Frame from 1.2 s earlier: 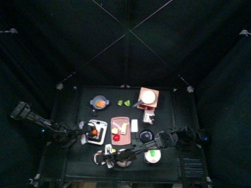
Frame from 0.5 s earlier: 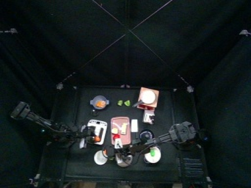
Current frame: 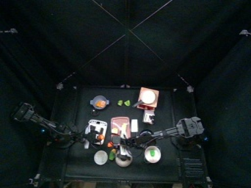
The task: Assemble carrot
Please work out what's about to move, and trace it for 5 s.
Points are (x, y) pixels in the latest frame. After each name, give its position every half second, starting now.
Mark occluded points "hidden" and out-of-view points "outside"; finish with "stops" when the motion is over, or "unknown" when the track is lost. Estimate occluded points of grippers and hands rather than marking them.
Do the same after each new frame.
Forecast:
orange carrot half: (101, 137) (105, 127) (106, 123) (105, 124) (107, 126) (106, 127) (107, 128) stops
orange carrot half: (111, 144) (115, 138) (116, 132) (115, 129) (113, 130) (112, 133) stops
robot's left gripper: (97, 138) (102, 128) (103, 126) (103, 127) (105, 131) (105, 131) (106, 133) stops
robot's right gripper: (114, 145) (119, 138) (121, 133) (120, 129) (117, 129) (116, 132) (116, 132) (115, 133) stops

